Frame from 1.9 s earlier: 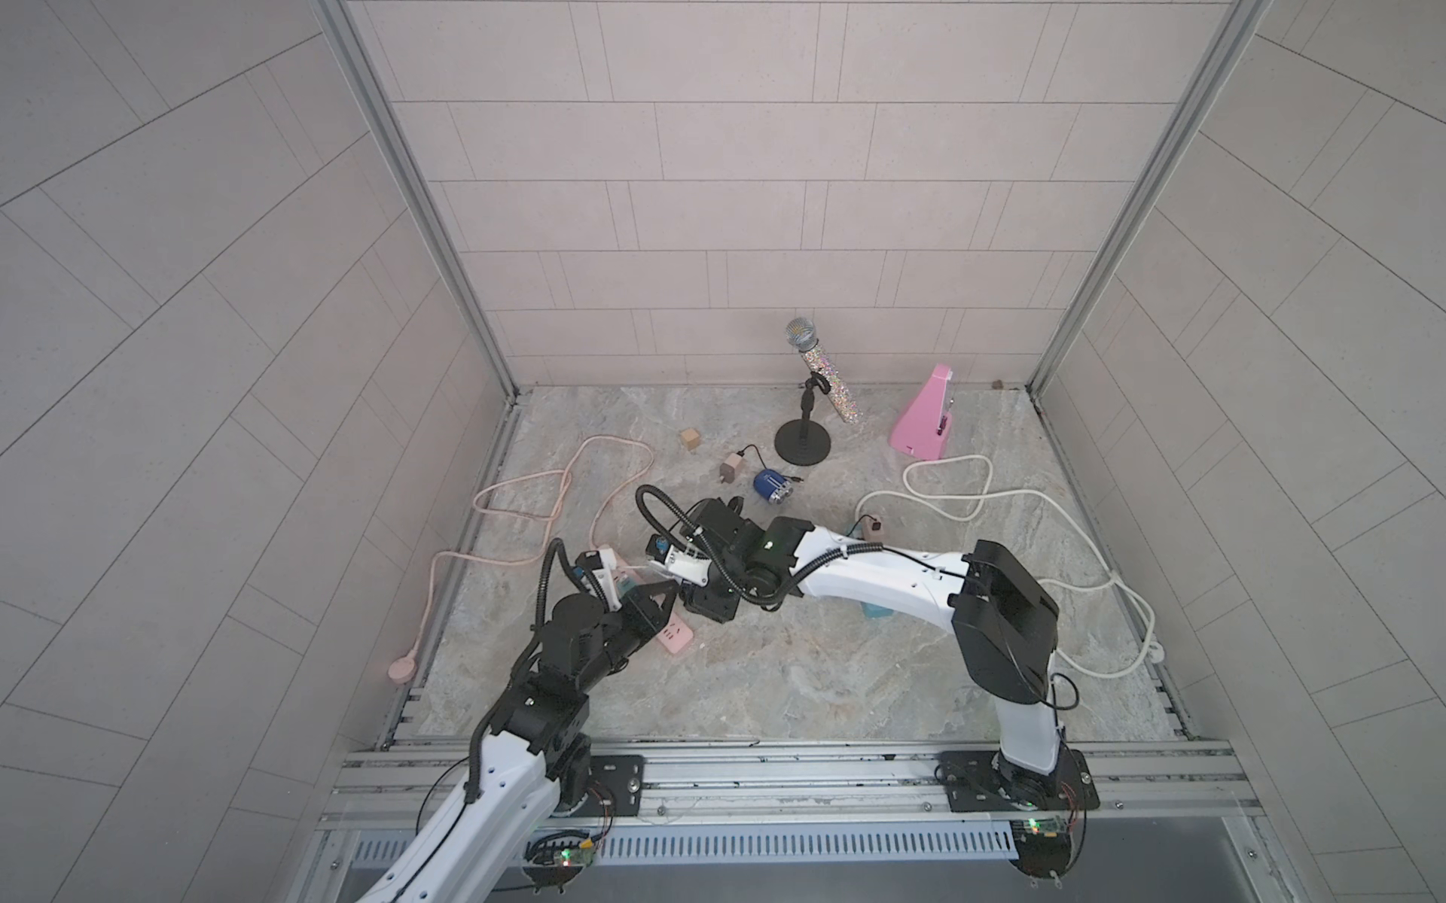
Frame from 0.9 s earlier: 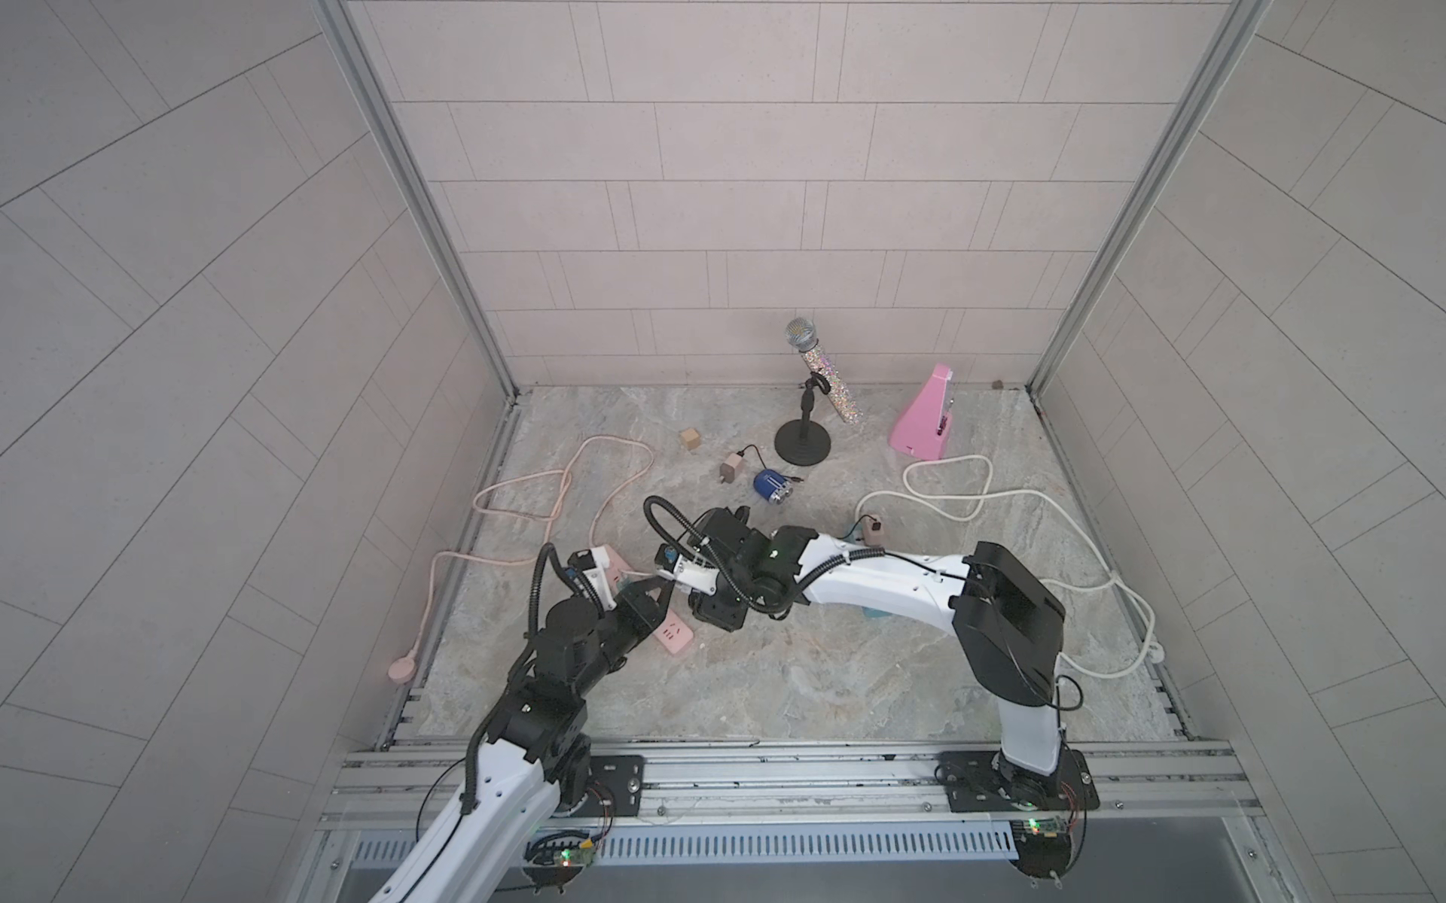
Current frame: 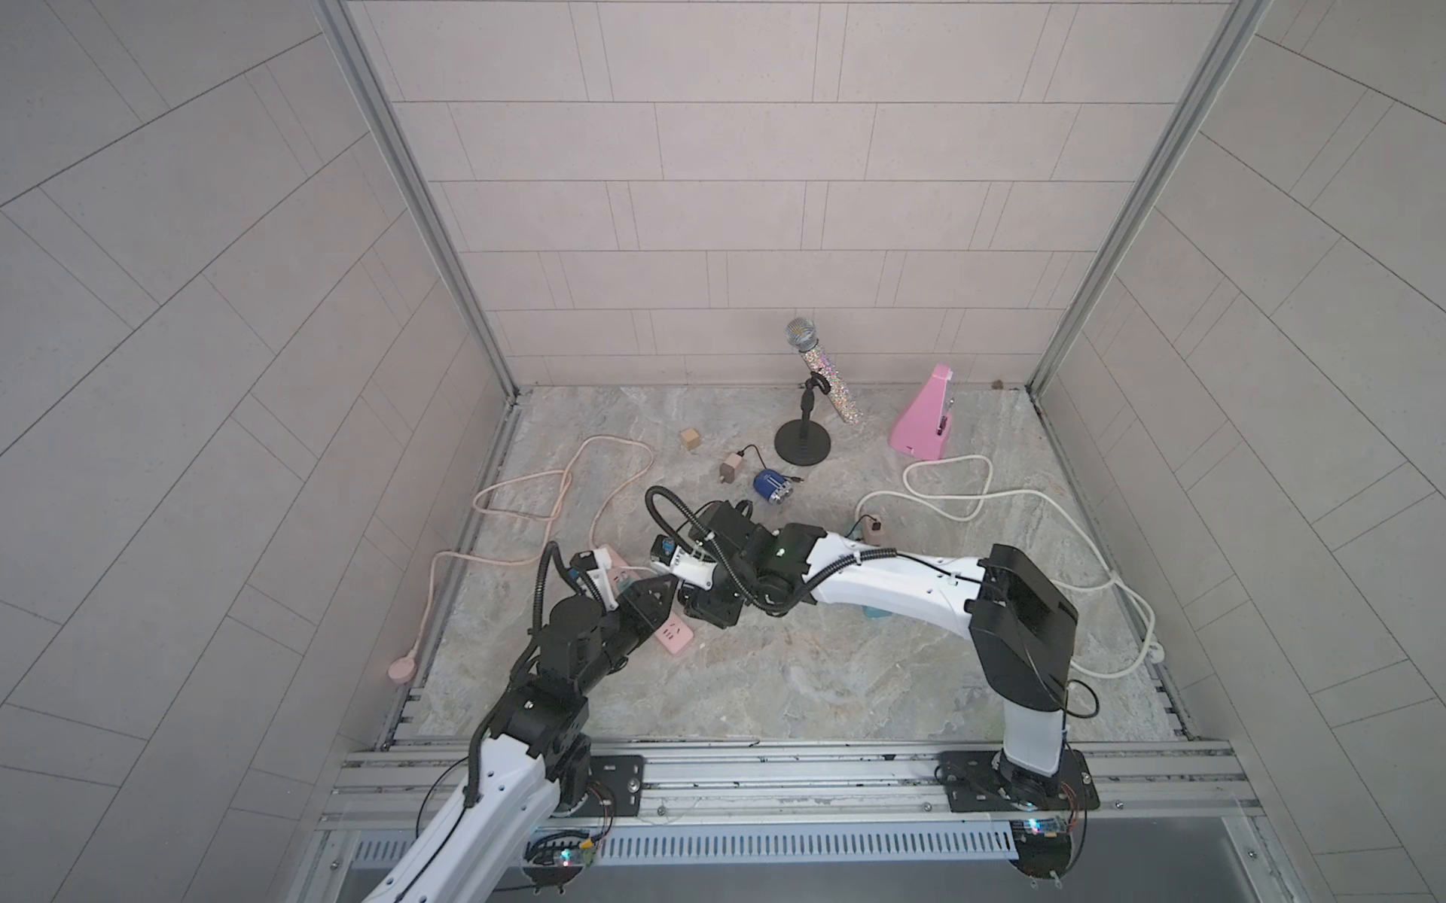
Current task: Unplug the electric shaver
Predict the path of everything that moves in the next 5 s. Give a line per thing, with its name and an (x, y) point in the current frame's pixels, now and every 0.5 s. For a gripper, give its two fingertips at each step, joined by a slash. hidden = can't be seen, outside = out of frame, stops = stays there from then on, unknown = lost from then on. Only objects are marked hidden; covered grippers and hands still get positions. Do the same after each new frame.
right gripper: (680, 598)/(696, 619) (680, 600)/(694, 619) (680, 600)/(694, 619) (680, 600)/(694, 619) (681, 603)/(695, 621) (685, 609)/(699, 627) (692, 620)/(705, 638) (720, 658)/(734, 676) (723, 611)/(737, 629) (703, 538)/(716, 554) (701, 518)/(714, 535)

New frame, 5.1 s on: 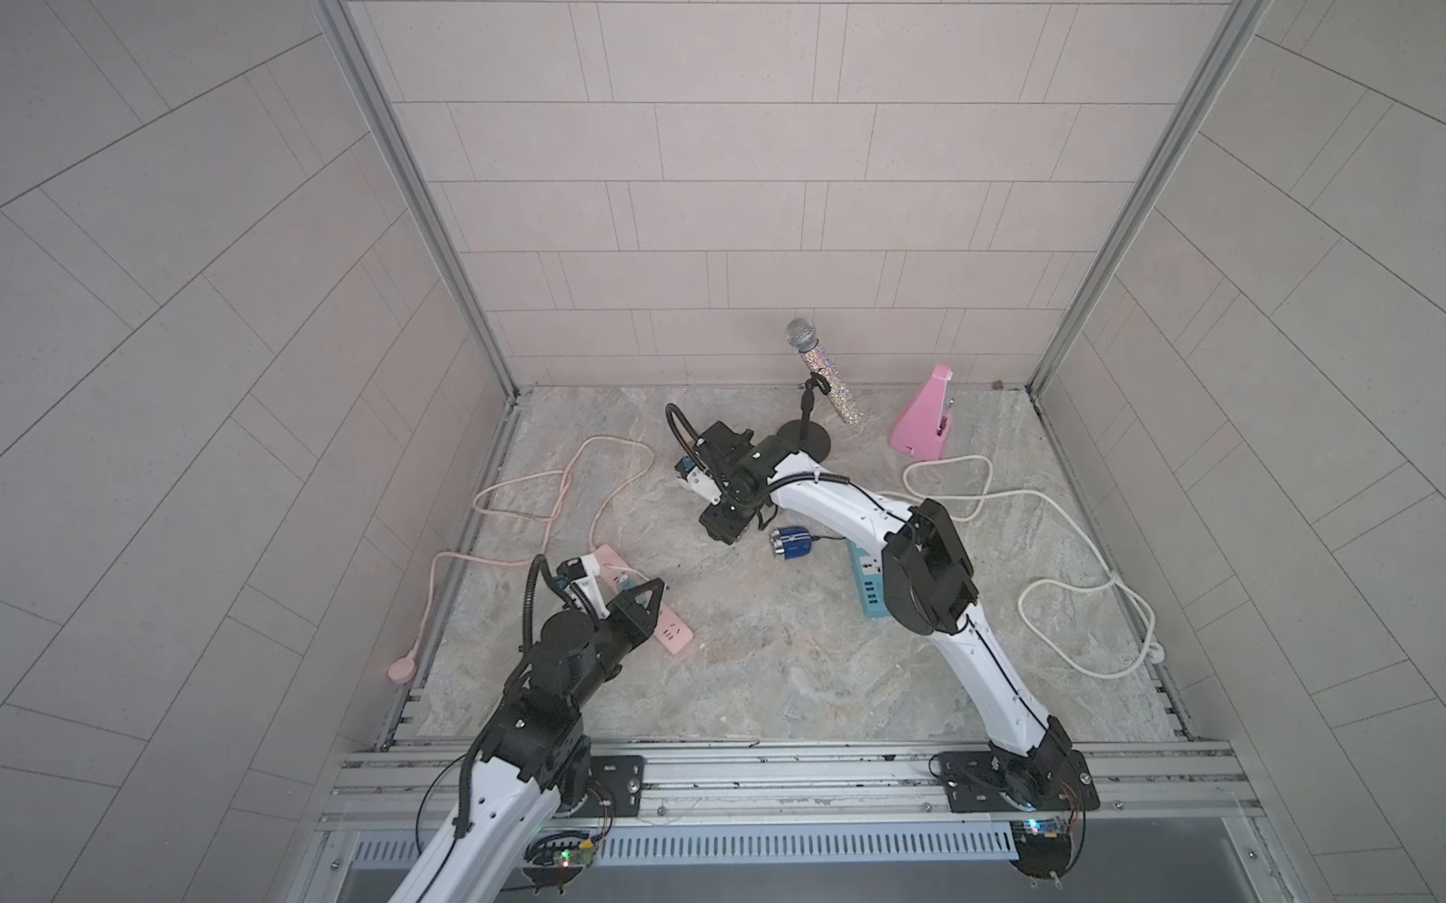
left gripper: (660, 578)/(664, 585) (661, 584)/(666, 590) (660, 588)/(664, 594) (661, 586)/(664, 595) (666, 573)/(663, 593) (677, 577)/(668, 601) (709, 583)/(692, 607) (759, 592)/(741, 610) (786, 628)/(768, 642) (744, 568)/(732, 617) (643, 548)/(644, 606)
right gripper: (703, 517)/(716, 535) (702, 522)/(719, 541) (699, 518)/(718, 538) (698, 519)/(718, 542) (706, 519)/(726, 542) (714, 526)/(735, 551) (729, 533)/(748, 558) (754, 539)/(770, 564) (779, 529)/(793, 556) (764, 543)/(780, 567) (674, 592)/(693, 615)

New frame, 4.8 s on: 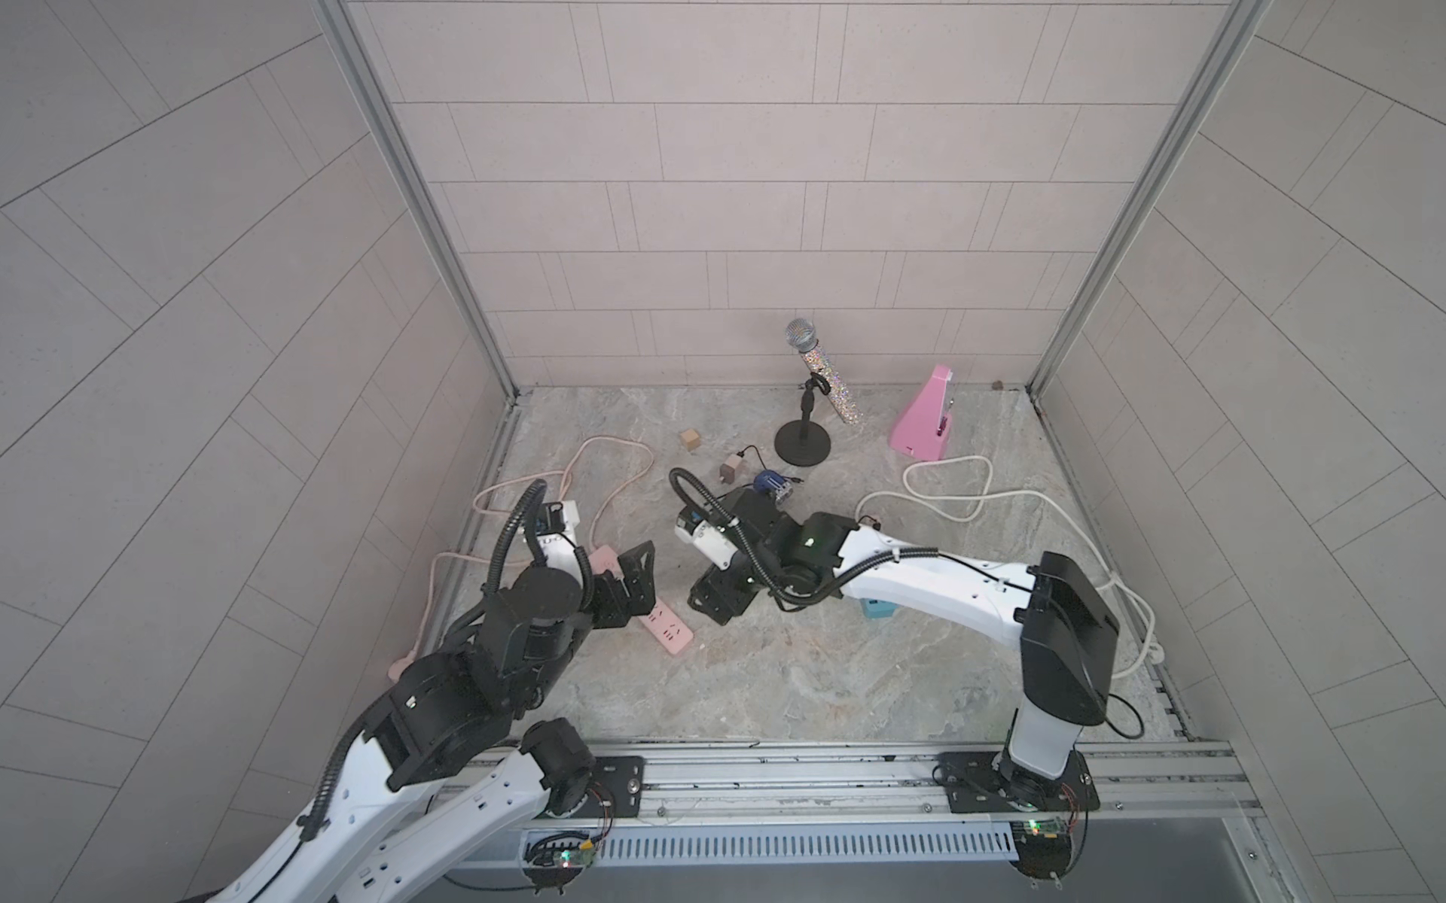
pink power strip: (642, 598) (642, 598) (642, 598) (642, 598) (650, 594) (687, 588) (694, 573) (687, 562) stops
teal charger with white cable: hidden hidden hidden hidden hidden (700, 576) (700, 559) stops
left gripper: (651, 542)/(651, 600) (631, 556)/(635, 614) (618, 567)/(625, 624) (623, 568)/(628, 626) (626, 570)/(630, 629) (641, 579)/(645, 636) (656, 587)/(658, 641) (666, 583)/(664, 634) (678, 564)/(671, 614) (686, 551)/(673, 603) (681, 549)/(668, 603)
right gripper: (689, 594)/(707, 616) (651, 589)/(671, 612) (623, 584)/(643, 609) (621, 583)/(638, 605) (630, 577)/(645, 598) (677, 570)/(688, 585) (696, 551)/(703, 564) (699, 536)/(704, 549) stops

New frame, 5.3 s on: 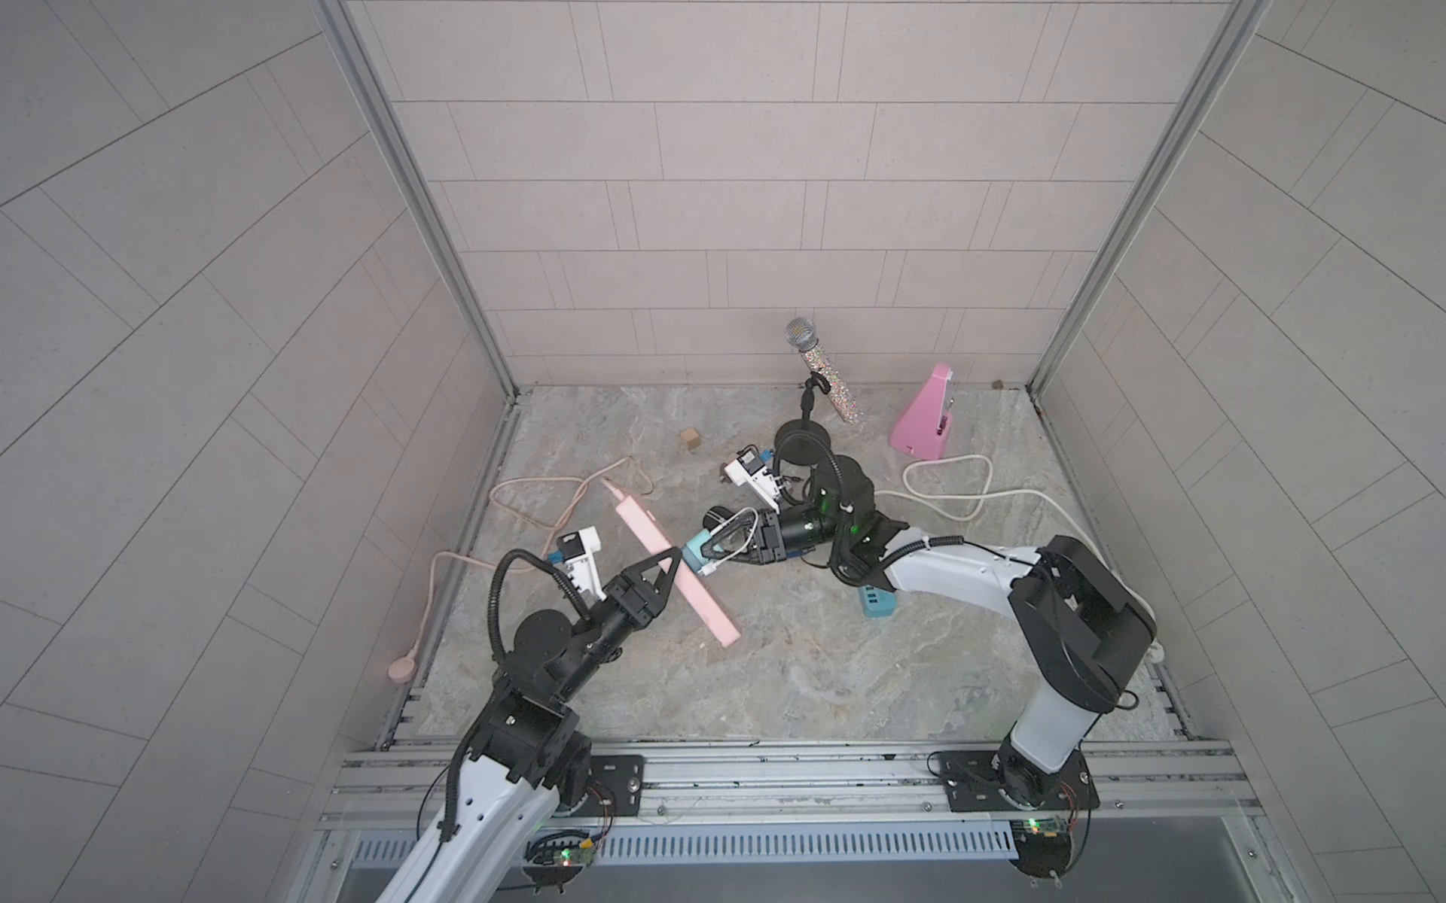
teal charger with white cable: (700, 551) (696, 540) (694, 544) (695, 547) (705, 540) (730, 500) (720, 515) (716, 511) hidden hidden hidden
right gripper: (700, 542)/(705, 558) (698, 531)/(700, 544) (696, 537)/(698, 551) (695, 538)/(699, 554) (705, 531)/(709, 547) (729, 493)/(734, 507) (715, 510)/(721, 524) (711, 505)/(719, 518) (716, 490)/(726, 505) stops

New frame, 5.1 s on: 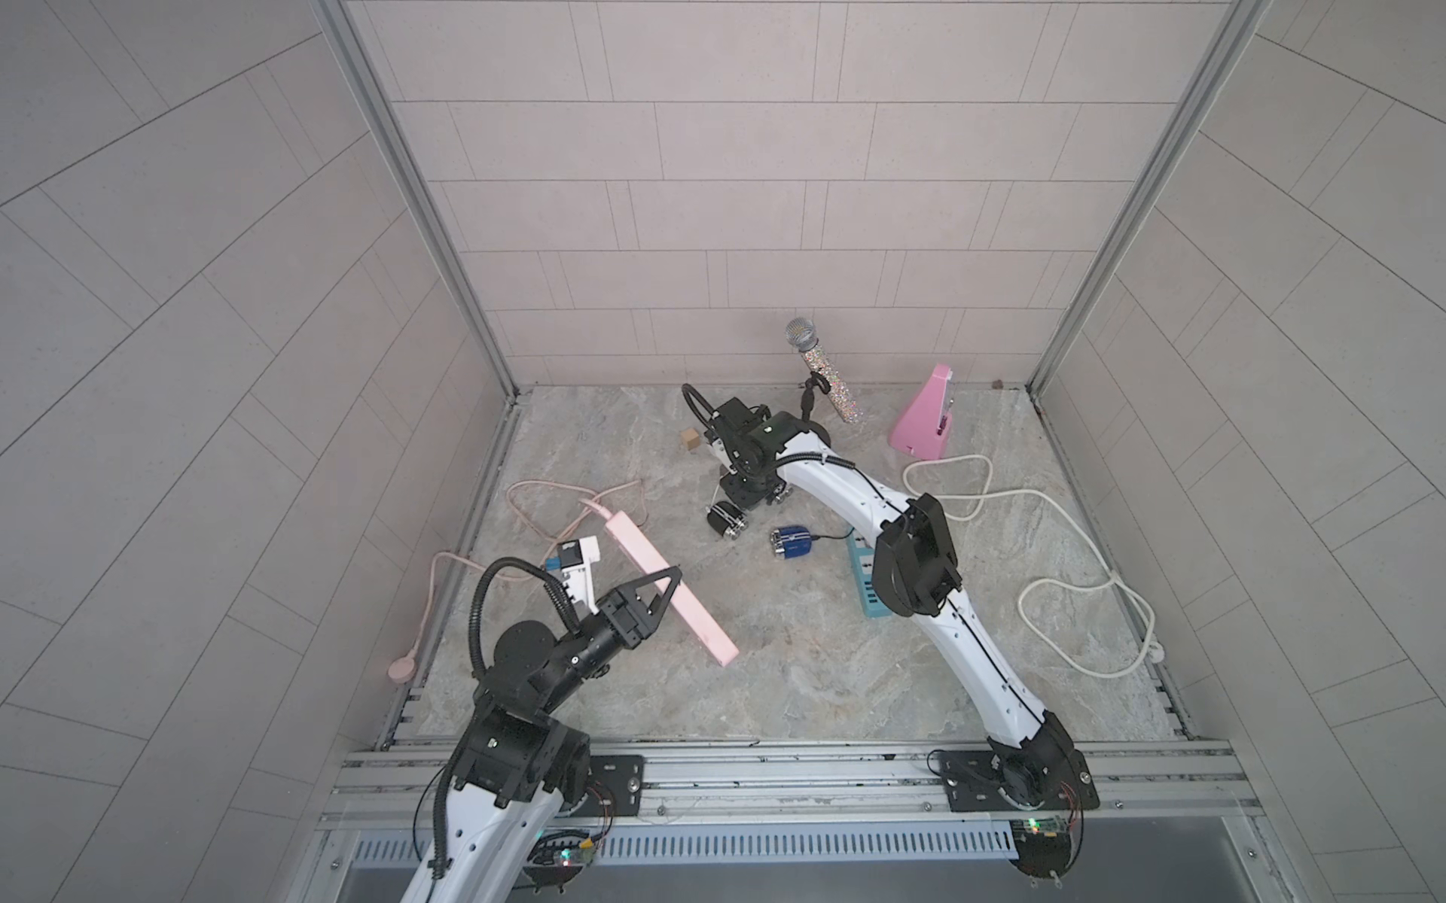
pink power strip: (671, 587) (671, 587) (671, 587) (672, 588) (673, 581) (673, 575) (673, 569) (669, 540) (652, 517) (635, 544) (630, 555)
left gripper: (678, 569)/(664, 598) (678, 569)/(664, 598) (678, 569)/(664, 599) (678, 570)/(665, 600) (680, 565)/(666, 595) (679, 558)/(665, 591) (678, 551)/(665, 586) (677, 557)/(662, 600) (670, 573)/(654, 623) (662, 579)/(646, 632) (662, 582)/(646, 637)
right gripper: (723, 485)/(737, 503) (716, 497)/(730, 515) (713, 493)/(730, 512) (721, 489)/(734, 512) (730, 545)/(738, 557) (719, 558)/(720, 576) (709, 572)/(703, 595) (697, 554)/(690, 574) (674, 534)/(671, 550) (646, 560)/(654, 578) (633, 571)/(646, 589)

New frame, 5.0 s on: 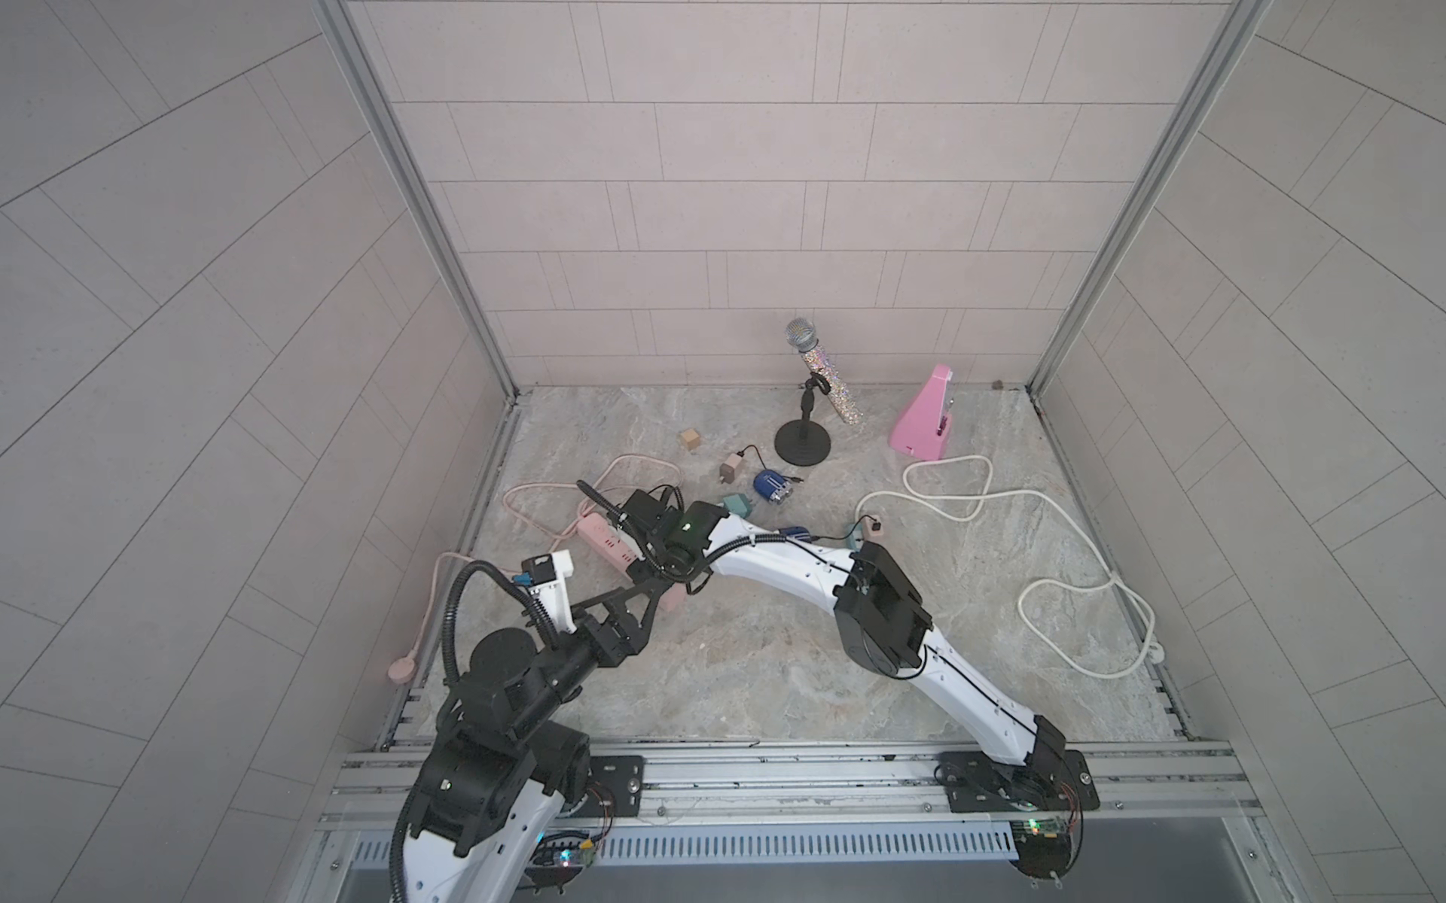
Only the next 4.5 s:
left gripper: (662, 582)/(646, 637) (662, 582)/(646, 636) (663, 579)/(648, 631) (667, 573)/(654, 623) (669, 571)/(655, 621) (669, 571)/(655, 621) (669, 575)/(655, 624) (673, 572)/(658, 622) (695, 562)/(676, 607) (754, 555)/(735, 594)
right gripper: (633, 571)/(646, 589) (637, 573)/(654, 597) (665, 548)/(682, 576) (695, 494)/(707, 523) (673, 515)/(685, 542) (664, 513)/(675, 540) (673, 498)/(684, 525) (692, 487)/(701, 513) (752, 491)/(756, 516) (838, 519)/(844, 546)

